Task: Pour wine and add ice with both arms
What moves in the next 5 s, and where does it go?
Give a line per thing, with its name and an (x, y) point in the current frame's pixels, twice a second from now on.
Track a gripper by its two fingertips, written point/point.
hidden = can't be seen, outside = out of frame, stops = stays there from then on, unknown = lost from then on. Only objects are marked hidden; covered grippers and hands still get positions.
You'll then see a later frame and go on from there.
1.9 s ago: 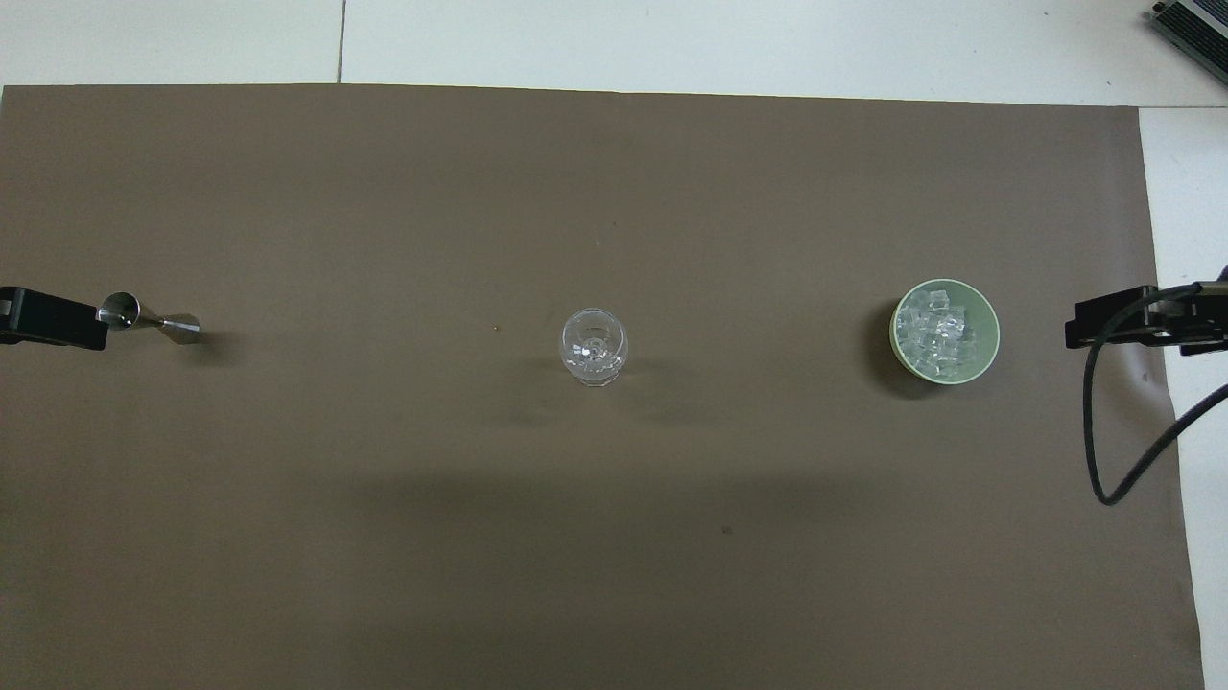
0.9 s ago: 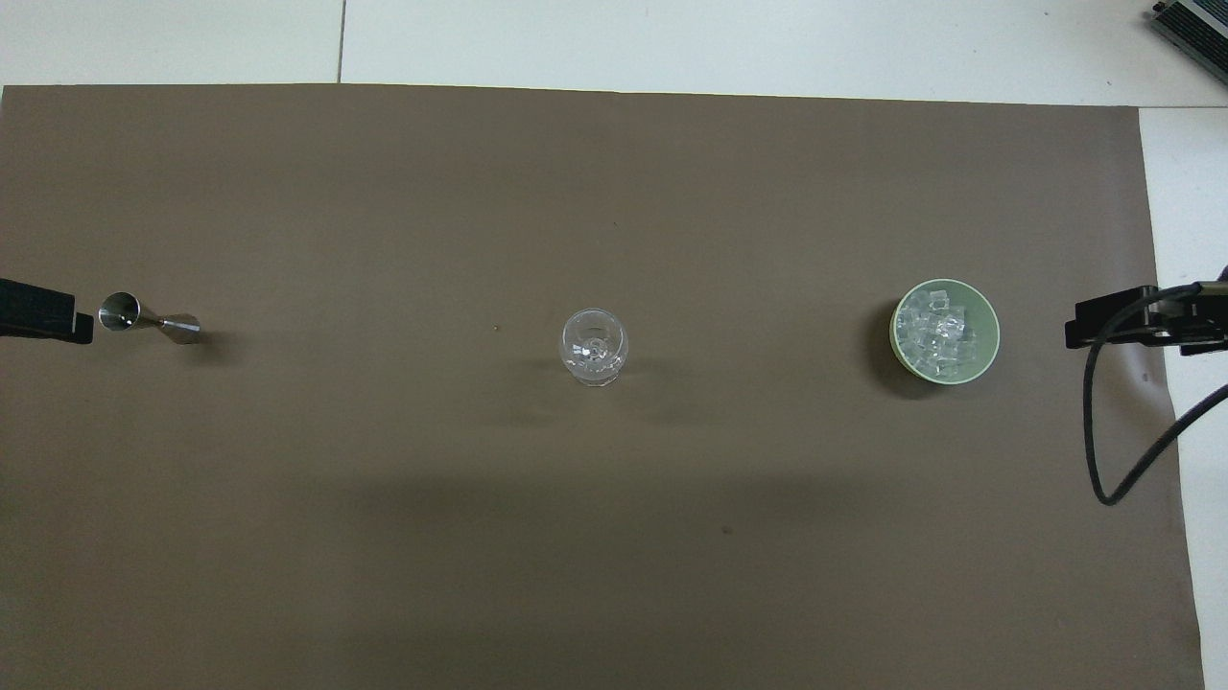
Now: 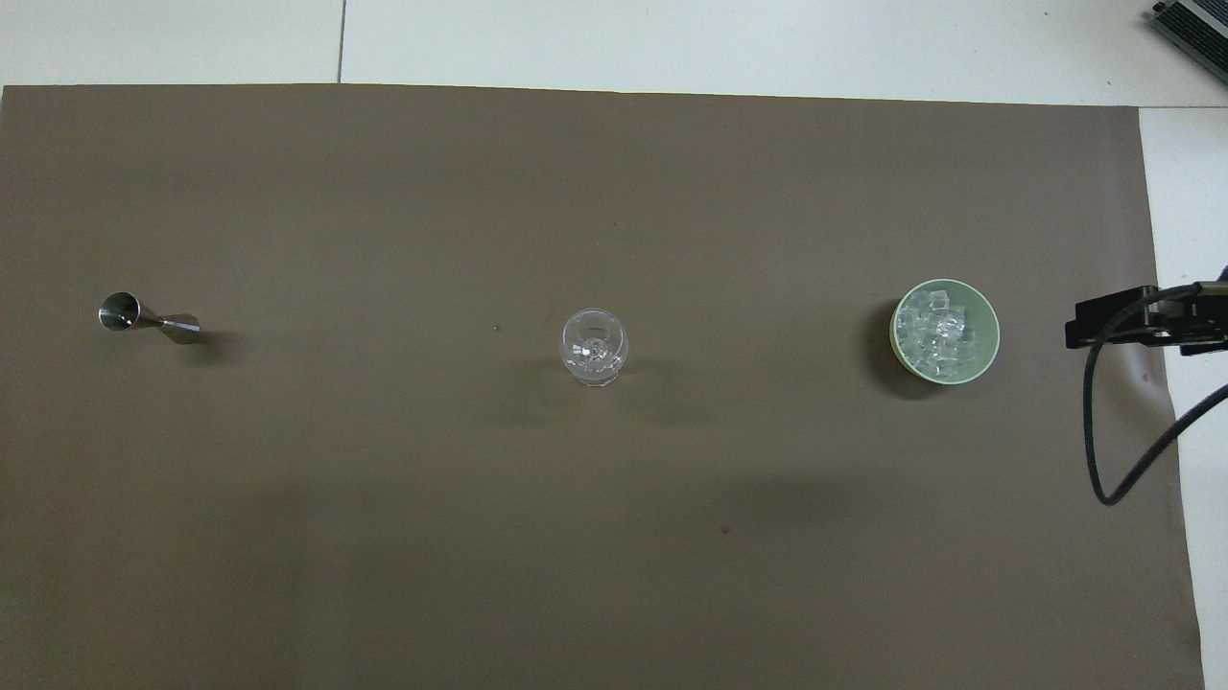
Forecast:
robot's left gripper: outside outside outside outside/(15, 428) outside/(36, 435) outside/(43, 432) (0, 355)/(54, 413) (20, 351)/(72, 399) (39, 347)/(90, 391) (95, 328)/(146, 369) (116, 315)/(167, 354)

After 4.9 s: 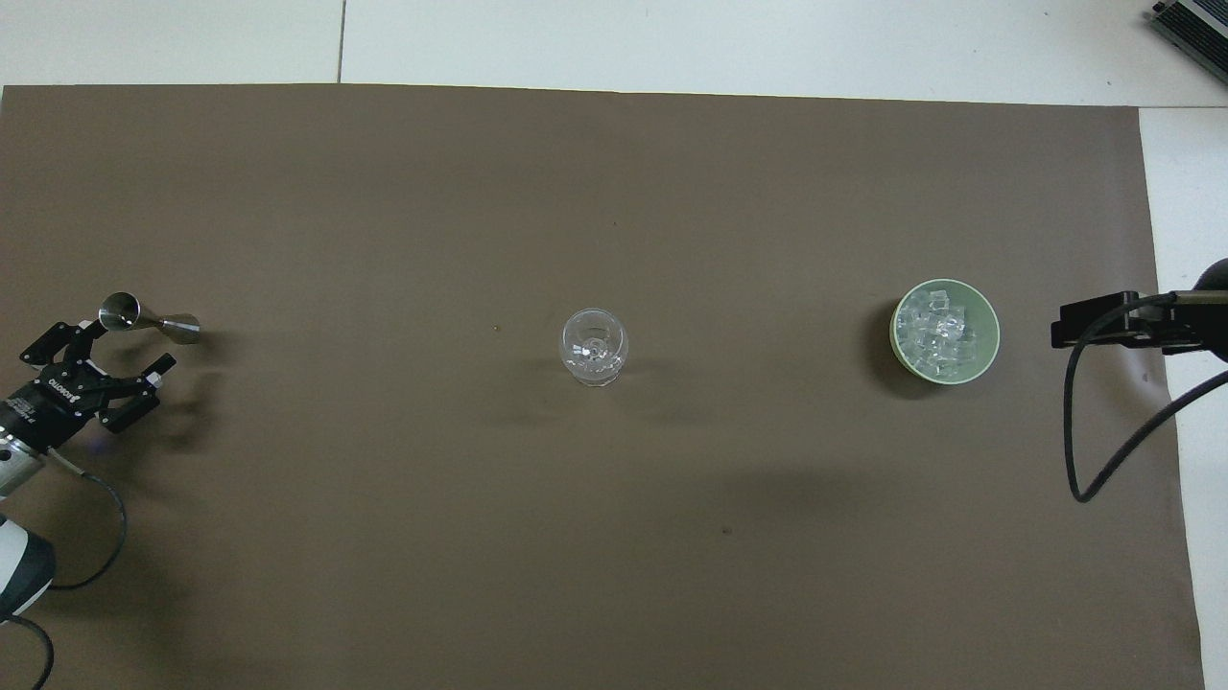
robot's left gripper: (116, 316)/(168, 356) (119, 315)/(170, 353) (120, 310)/(171, 346) (121, 309)/(172, 345) (122, 308)/(171, 341) (128, 307)/(170, 335) (136, 307)/(170, 329) (143, 306)/(171, 325) (149, 307)/(170, 321) stops

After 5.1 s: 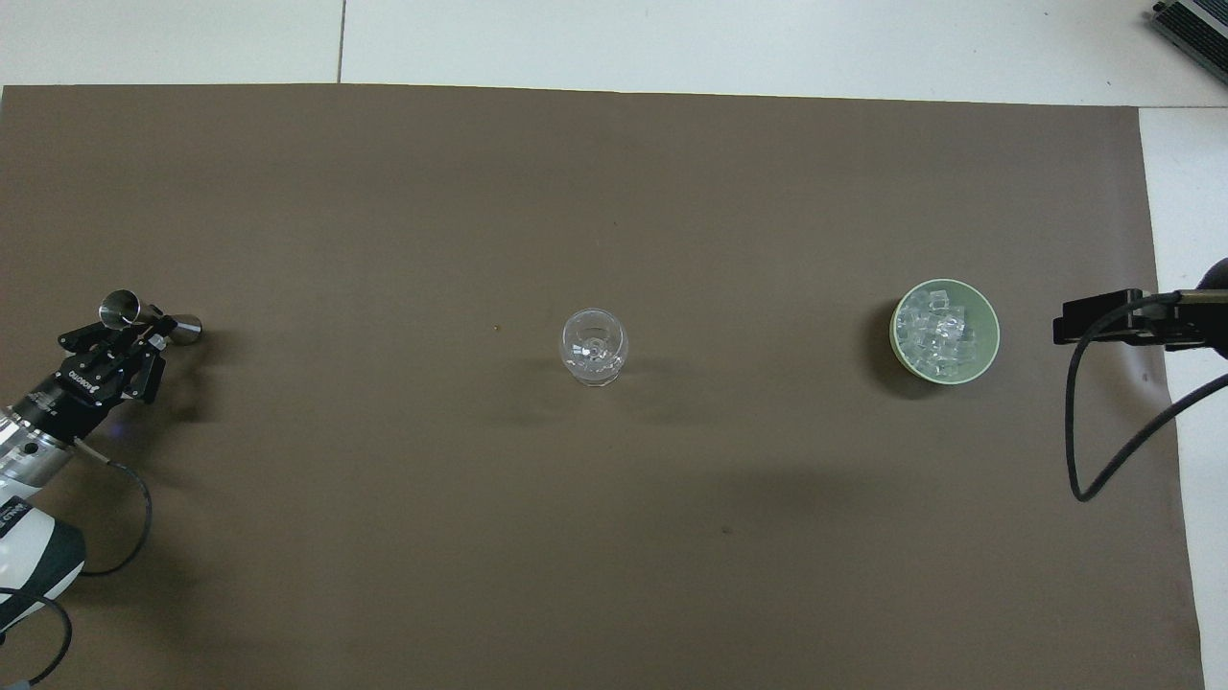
steel jigger: (150, 318) (146, 307) (158, 282) (244, 250) (341, 242) (451, 266) (491, 280) (523, 293) (532, 306) stops
robot's left gripper: (156, 310)/(168, 318) (152, 301)/(164, 310) (172, 266)/(185, 276) (252, 226)/(267, 237) (369, 243)/(384, 255) (447, 264)/(462, 278) (481, 273)/(494, 288) (503, 280)/(515, 296) (514, 290)/(523, 306) (519, 288)/(527, 304) (530, 287)/(536, 303)

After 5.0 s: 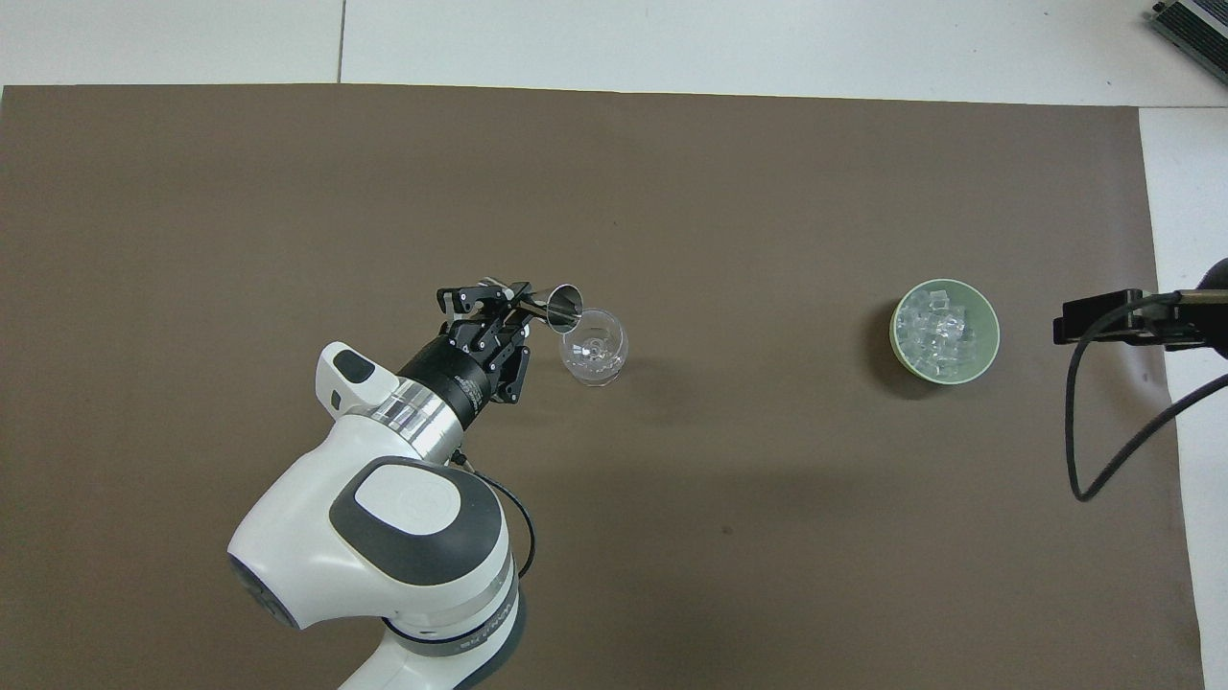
steel jigger: (535, 305) (537, 310) (535, 310) (537, 306) (537, 302) (540, 292) (542, 288) (543, 289) (531, 285) (478, 265) (363, 271)
robot's left gripper: (529, 286)/(535, 302) (528, 289)/(533, 305) (524, 289)/(527, 305) (529, 283)/(531, 298) (527, 277)/(527, 292) (531, 266)/(529, 280) (540, 268)/(535, 281) (541, 269)/(535, 282) (539, 268)/(533, 281) (470, 238)/(469, 253) (339, 242)/(347, 258)

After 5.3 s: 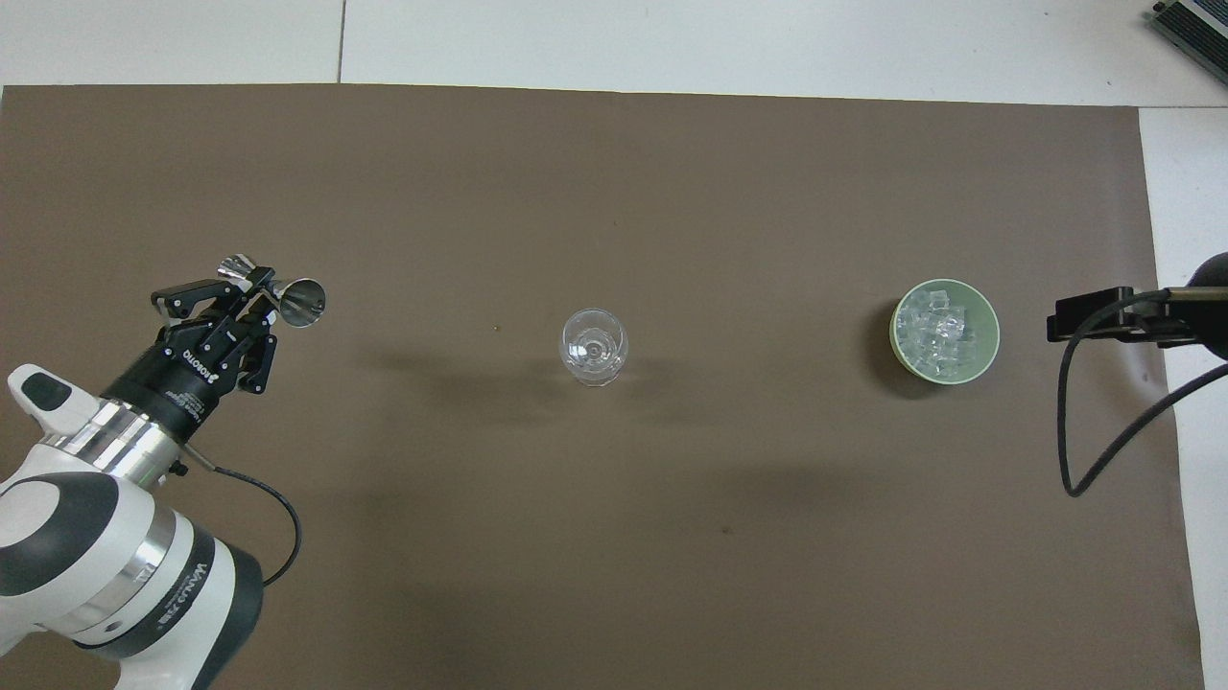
steel jigger: (276, 293) (205, 304) (147, 316) (134, 325) (133, 325) (142, 316) (148, 319) stops
robot's left gripper: (263, 268)/(275, 283) (192, 287)/(209, 300) (138, 305)/(157, 316) (137, 317)/(154, 327) (139, 313)/(155, 321) (144, 308)/(158, 315) (155, 312)/(168, 319) stops
robot's right gripper: (1159, 334)/(1055, 328) (1114, 298)/(1020, 306) (1044, 287)/(969, 319) (999, 291)/(943, 337) (993, 291)/(943, 339) (978, 308)/(939, 345) (968, 318)/(939, 344) (966, 315)/(937, 338) (965, 312)/(936, 335) (960, 313)/(933, 334) (953, 317)/(939, 328)

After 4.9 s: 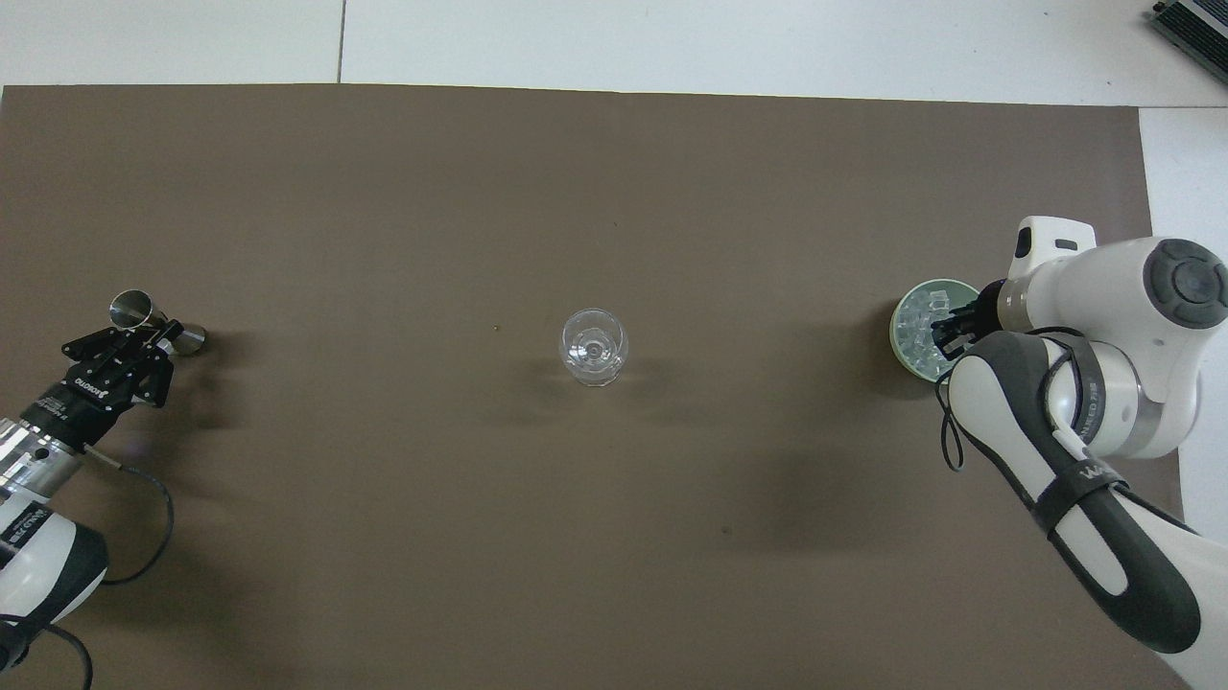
robot's left gripper: (162, 315)/(175, 322) (164, 316)/(177, 323) (163, 316)/(176, 323) (162, 316)/(175, 322) (163, 316)/(175, 323) (163, 316)/(175, 323) (163, 316)/(175, 323) (161, 316)/(177, 324) (157, 314)/(180, 326) (132, 312)/(188, 342) (116, 304)/(176, 335)
robot's right gripper: (953, 317)/(938, 328) (957, 310)/(942, 321) (959, 289)/(941, 297) (909, 275)/(887, 278) (778, 288)/(754, 286) (673, 294)/(649, 290) (613, 322)/(590, 319) (605, 332)/(583, 329) (619, 335)/(570, 328) (651, 314)/(567, 302) (792, 256)/(709, 239)

